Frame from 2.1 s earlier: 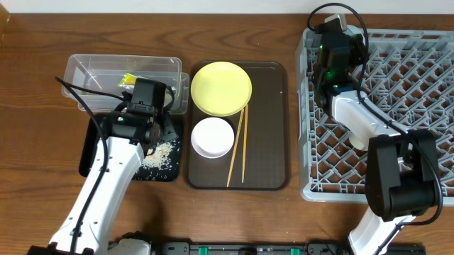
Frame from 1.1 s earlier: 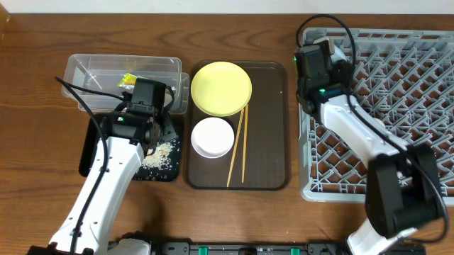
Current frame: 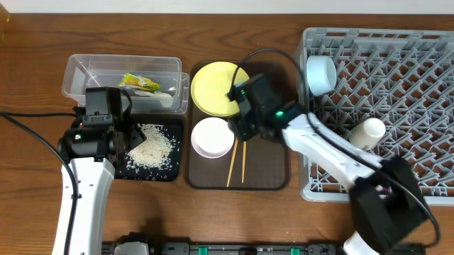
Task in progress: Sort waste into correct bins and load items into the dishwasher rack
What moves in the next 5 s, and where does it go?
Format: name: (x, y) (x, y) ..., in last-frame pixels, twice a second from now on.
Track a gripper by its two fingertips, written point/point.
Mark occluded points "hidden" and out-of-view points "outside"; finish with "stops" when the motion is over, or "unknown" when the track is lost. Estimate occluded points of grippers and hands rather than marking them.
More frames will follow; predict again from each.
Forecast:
pale pink bowl: (212, 137) (220, 144) (281, 72) (346, 59) (396, 49) (379, 56) (361, 63) (359, 68) (357, 73) stops
wooden chopstick: (245, 143) (245, 143) (245, 143) (245, 143) (245, 143) (245, 143) (245, 143) (245, 143) (245, 143) (248, 144) (255, 144)
robot's right gripper: (229, 126)/(243, 118) (235, 135)/(235, 135) (308, 63)/(308, 63) (414, 22)/(414, 22) (410, 39)/(410, 39) (398, 43)/(398, 43) (368, 66)/(379, 64) (312, 75)/(330, 72) (247, 125)/(264, 120) (245, 142)/(260, 141) (255, 143)/(259, 143)

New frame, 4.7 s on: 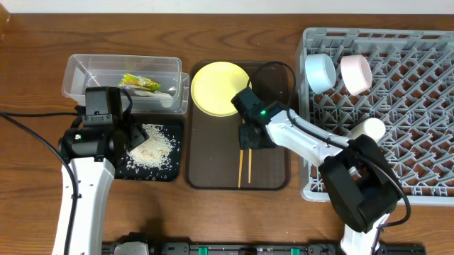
wooden chopstick: (250, 144) (258, 145) (289, 131) (319, 128) hidden hidden hidden hidden hidden hidden hidden
wooden chopstick: (242, 148) (242, 148) (242, 148) (242, 148) (242, 148) (242, 148) (244, 148) (258, 141) (291, 114) (304, 127) (317, 140)
robot's right gripper: (245, 143)/(261, 142) (257, 143)/(257, 143) (286, 112)/(286, 112) (321, 127)/(321, 127) (305, 114)/(320, 115) (250, 119)/(267, 114) (237, 148)/(248, 144) (255, 145)/(255, 145) (302, 113)/(302, 113) (322, 124)/(324, 124) (306, 100)/(319, 101)

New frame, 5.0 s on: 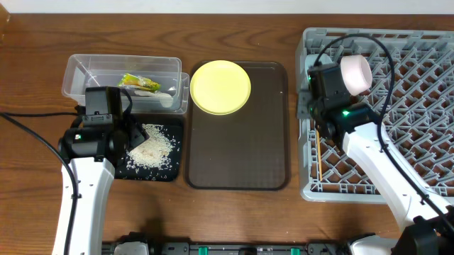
yellow plate: (220, 87) (220, 87) (221, 89) (224, 108) (276, 94) (333, 98) (349, 114) (347, 118) stops
robot's left gripper: (111, 151)/(134, 132) (111, 150)/(134, 131) (111, 150)/(134, 131) (111, 150)/(134, 132) (111, 150)/(135, 132) (111, 150)/(135, 132) (111, 150)/(134, 132) (111, 150)/(135, 131) (129, 146)/(158, 136) (127, 156)/(160, 147) (119, 153)/(156, 144)
robot's right gripper: (306, 100)/(319, 101) (256, 80)/(270, 78) (238, 98)/(248, 96) (249, 102)/(249, 102) (298, 81)/(298, 81) (386, 76)/(386, 76) (388, 93)/(388, 93) (352, 95)/(381, 91) (344, 110)/(374, 115) (342, 130)/(380, 136) (343, 157)/(382, 163)

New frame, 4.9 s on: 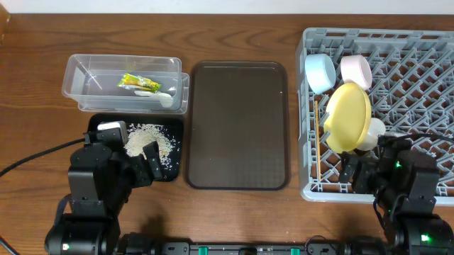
robot's left gripper: (119, 153)/(156, 144) (119, 153)/(156, 144) (119, 153)/(156, 144) (119, 153)/(156, 144) (119, 153)/(156, 144) (119, 153)/(156, 144) (119, 153)/(156, 144) (119, 145)/(156, 139) (124, 140)/(160, 138) (128, 147)/(163, 145) (128, 147)/(163, 145)
robot's right gripper: (344, 154)/(382, 161) (343, 158)/(381, 165) (348, 148)/(389, 152) (350, 138)/(392, 139) (341, 144)/(379, 146) stops

